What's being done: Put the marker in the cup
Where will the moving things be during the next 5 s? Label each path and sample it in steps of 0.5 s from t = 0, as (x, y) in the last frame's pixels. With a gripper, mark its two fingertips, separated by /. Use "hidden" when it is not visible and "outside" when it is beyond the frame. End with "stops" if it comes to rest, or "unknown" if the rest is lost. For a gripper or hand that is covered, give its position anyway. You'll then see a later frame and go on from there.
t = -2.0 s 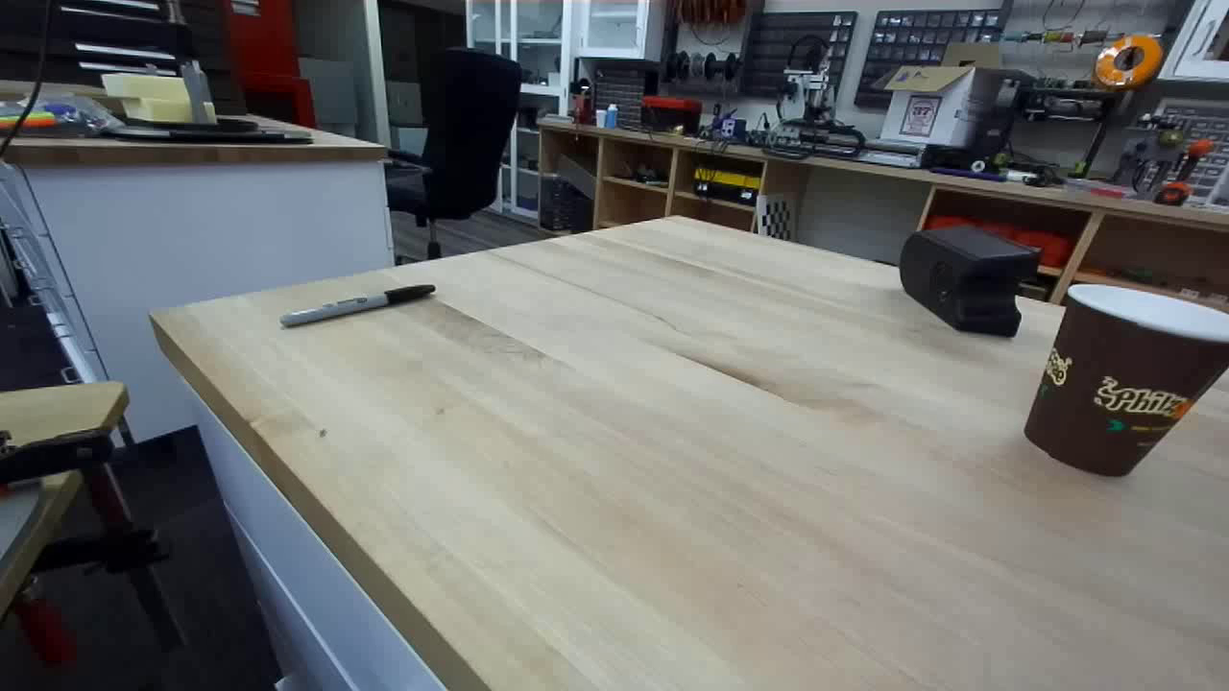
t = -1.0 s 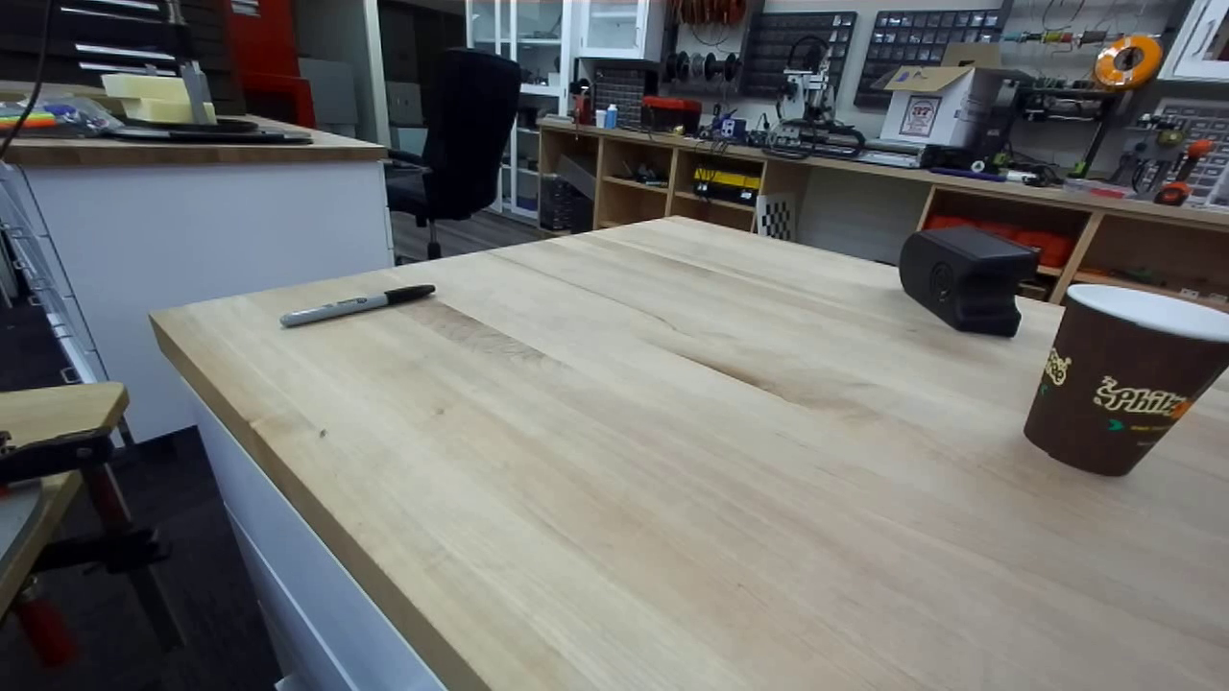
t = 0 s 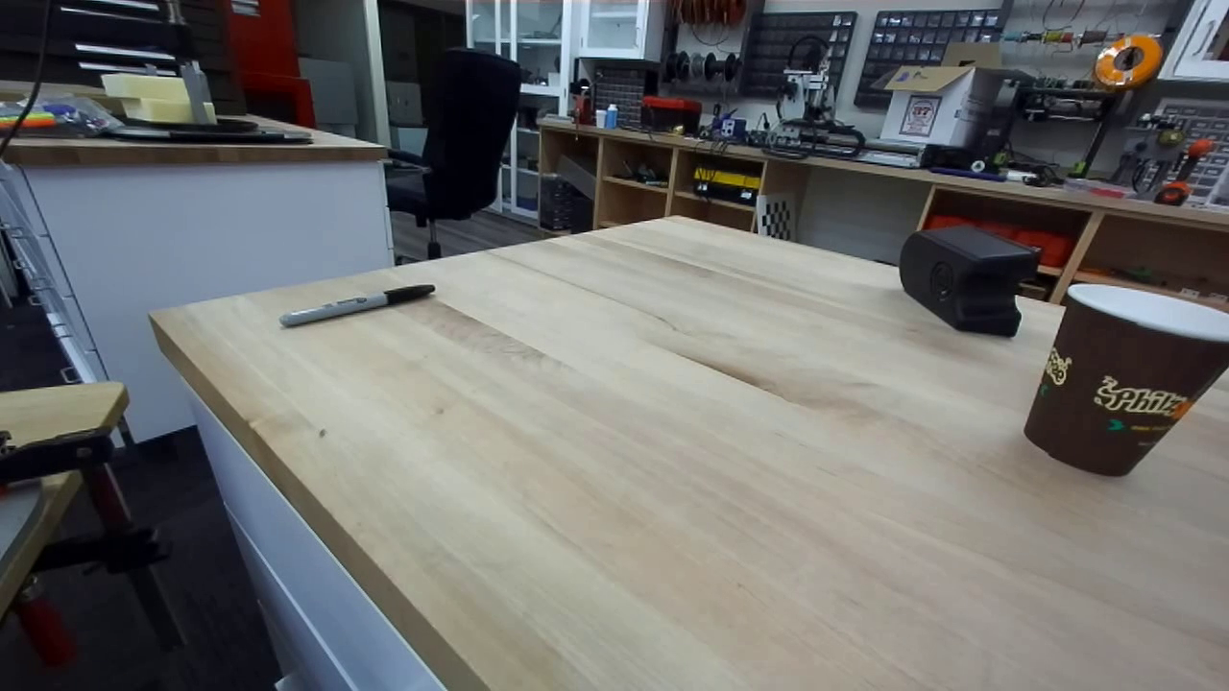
gripper: outside (482, 47)/(386, 22) (474, 95)/(381, 61) (468, 166)/(378, 117) (449, 242)/(369, 192) (451, 291)/(389, 249) (446, 297)/(391, 266) (429, 299)/(399, 282) (418, 296)/(409, 291) (427, 302)/(399, 285) (416, 298)/(408, 294)

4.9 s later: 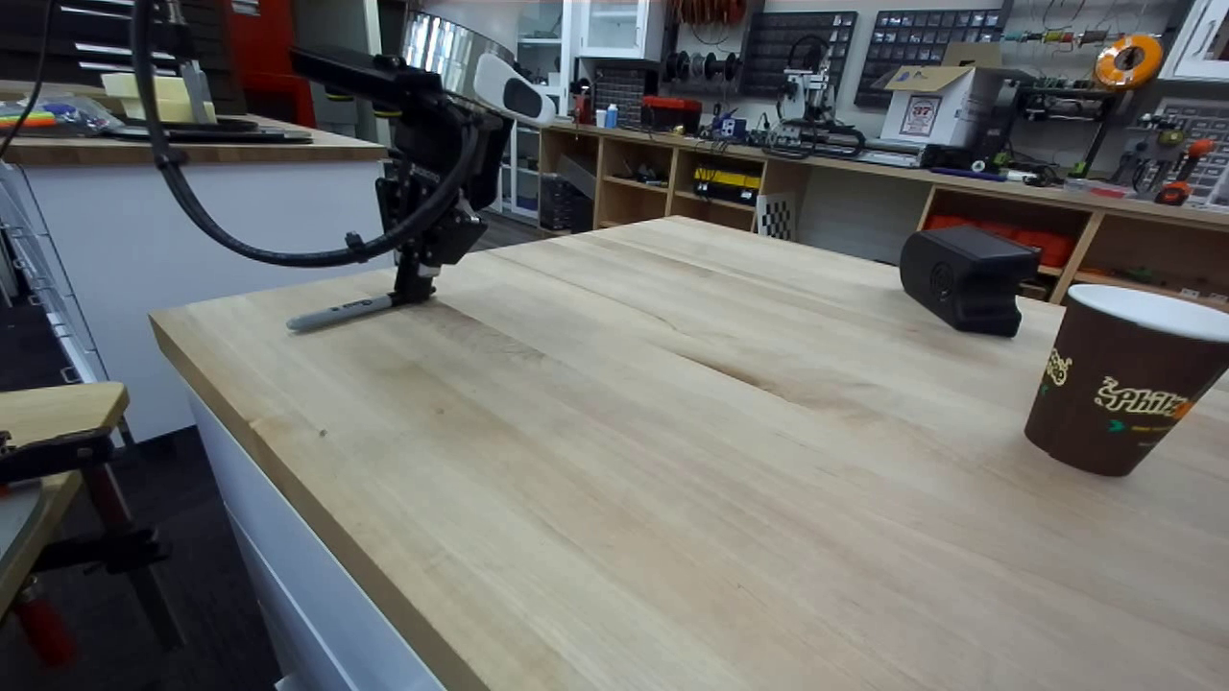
grey marker with black cap: (361, 309) (353, 303) (320, 273) (332, 239) (394, 205) (466, 172) (543, 165) (703, 140) (823, 106) (931, 70) (1038, 34)
gripper: (416, 298)/(408, 294) (413, 296)/(405, 292) (388, 270)/(379, 265) (409, 239)/(400, 237) (496, 188)/(488, 187) (573, 150)/(562, 152) (614, 146)/(602, 150) (782, 88)/(765, 99) (904, 26)/(885, 41) (926, 28)/(907, 44) outside

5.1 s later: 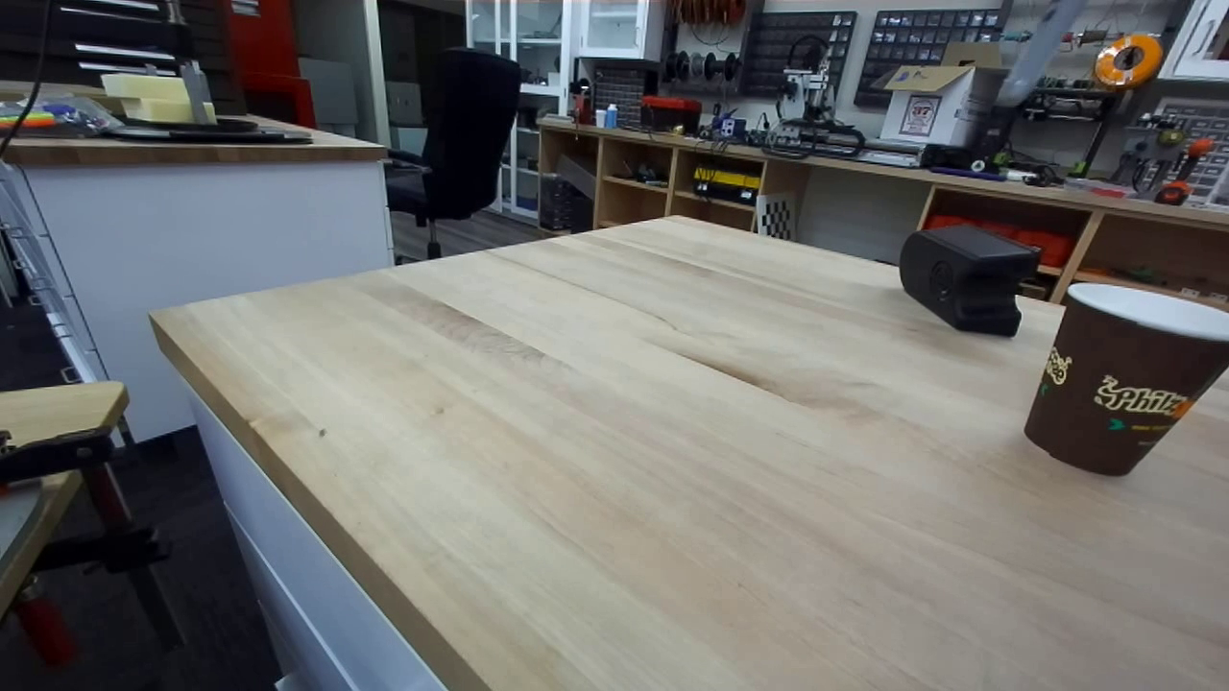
grey marker with black cap: (1052, 29) (1148, 61) hidden hidden hidden hidden hidden (1216, 160) (1187, 171) (1163, 186) (1173, 198)
gripper: outside outside outside outside outside outside outside outside outside outside/(1210, 113) outside/(1220, 123)

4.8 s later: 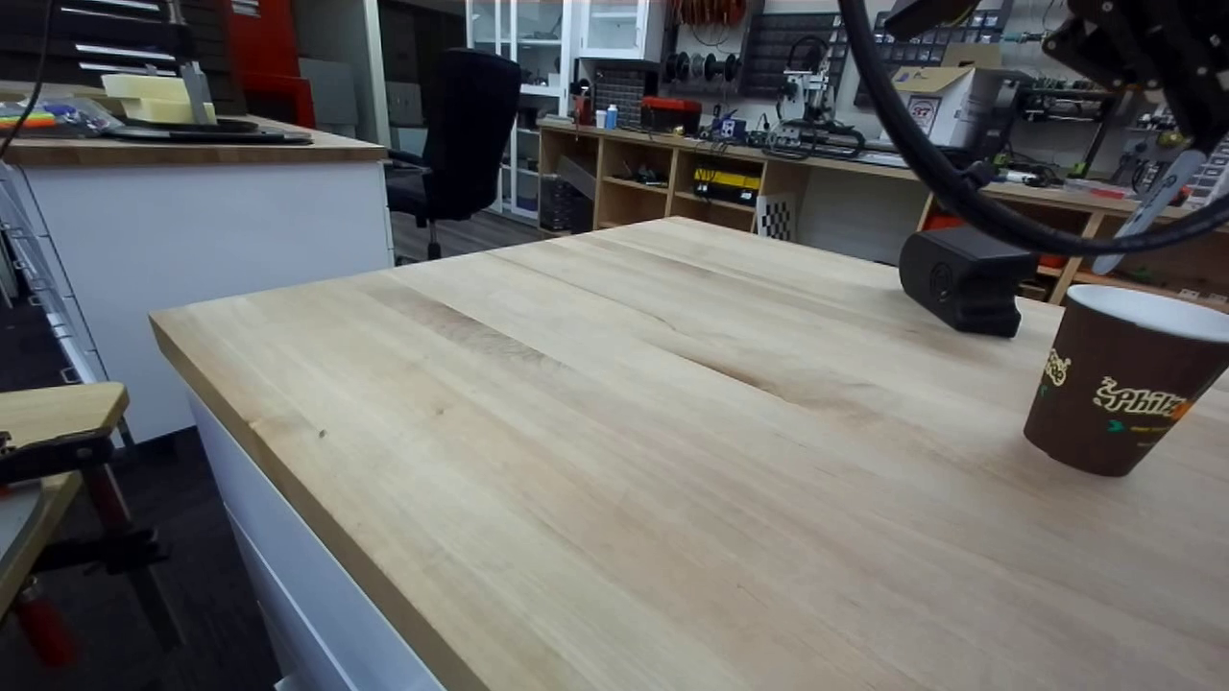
grey marker with black cap: (1162, 196) (1189, 201) (1216, 248) (1223, 288) (1224, 301) (1225, 309) (1206, 339) (1145, 359) stops
gripper: outside/(1208, 124) outside outside outside outside outside outside outside/(1204, 147) outside/(1077, 105) (1046, 63)/(929, 100) outside/(891, 45)

